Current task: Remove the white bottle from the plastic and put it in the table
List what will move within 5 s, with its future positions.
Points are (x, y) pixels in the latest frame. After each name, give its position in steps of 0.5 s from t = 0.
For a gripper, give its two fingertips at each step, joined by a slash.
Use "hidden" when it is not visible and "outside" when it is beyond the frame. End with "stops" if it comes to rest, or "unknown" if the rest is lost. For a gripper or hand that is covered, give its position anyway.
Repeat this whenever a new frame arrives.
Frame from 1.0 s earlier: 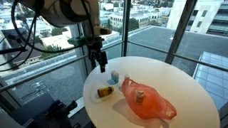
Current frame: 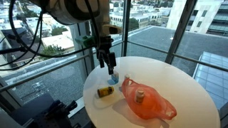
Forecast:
gripper: (111, 75)/(103, 68) (130, 78)/(121, 69) (143, 90)/(134, 78) (145, 94)/(137, 81) (148, 105)/(140, 90) (148, 110)/(140, 96) (148, 103)/(140, 91) (147, 97)/(140, 87) (145, 97)/(138, 87) (145, 98)/(139, 90) (146, 96)/(142, 91)

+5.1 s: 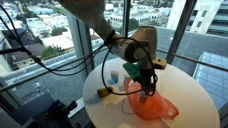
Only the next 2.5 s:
white bottle: (143, 97) (141, 89) (138, 81) (127, 76) (117, 77) (115, 85)
gripper: (147, 95)/(143, 90) (145, 88)/(141, 83) (144, 79)/(139, 75) (130, 72)/(126, 68) (118, 72)/(114, 69) (117, 81)/(113, 77)

